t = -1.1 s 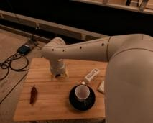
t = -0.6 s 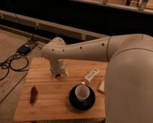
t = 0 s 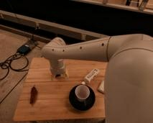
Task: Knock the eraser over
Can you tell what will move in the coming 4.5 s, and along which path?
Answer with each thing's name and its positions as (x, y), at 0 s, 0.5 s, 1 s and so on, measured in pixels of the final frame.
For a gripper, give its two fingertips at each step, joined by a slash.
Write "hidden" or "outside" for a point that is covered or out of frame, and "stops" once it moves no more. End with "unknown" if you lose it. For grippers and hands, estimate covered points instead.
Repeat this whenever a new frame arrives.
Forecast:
robot's right gripper: (54, 81)/(69, 79) (54, 81)/(69, 79) (54, 81)/(69, 79) (54, 80)/(68, 78) (56, 80)/(70, 78) (57, 78)/(70, 76) (57, 76)/(70, 73) (57, 72)/(69, 69) (57, 65)/(69, 64) (57, 65)/(69, 64)

